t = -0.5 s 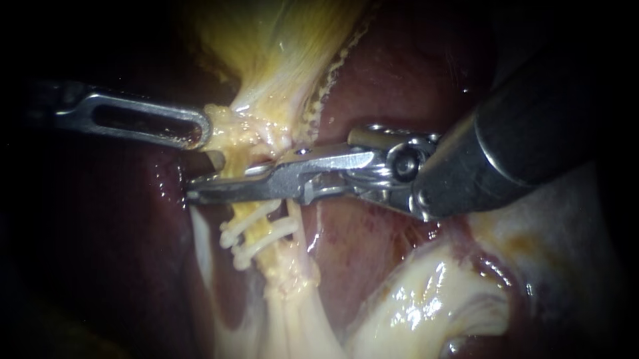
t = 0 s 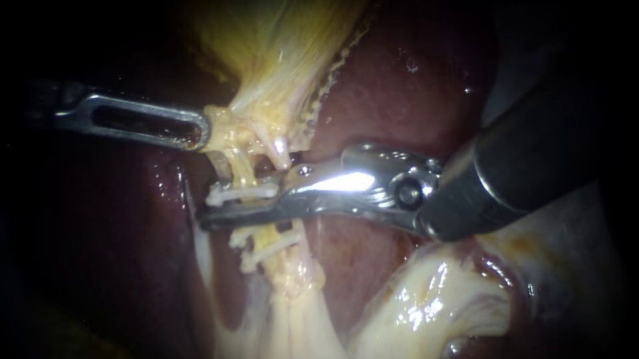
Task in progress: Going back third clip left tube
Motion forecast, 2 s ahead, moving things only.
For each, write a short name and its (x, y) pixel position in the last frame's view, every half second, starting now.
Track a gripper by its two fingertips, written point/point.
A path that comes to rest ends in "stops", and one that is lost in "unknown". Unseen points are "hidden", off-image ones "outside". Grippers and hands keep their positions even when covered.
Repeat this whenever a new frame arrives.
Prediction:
white surgical clip: (243, 192) (240, 187) (240, 186) (258, 190) (267, 192)
yellow tissue tube: (255, 211) (255, 210) (254, 209) (267, 211) (273, 213)
left gripper: (211, 131)/(208, 138) (208, 131)/(205, 138) (208, 131)/(205, 138) (236, 139)/(233, 146) (248, 144)/(244, 151)
right gripper: (211, 188)/(199, 220) (296, 175)/(286, 234) (367, 171)/(367, 242) (388, 175)/(391, 247) (390, 176)/(393, 248)

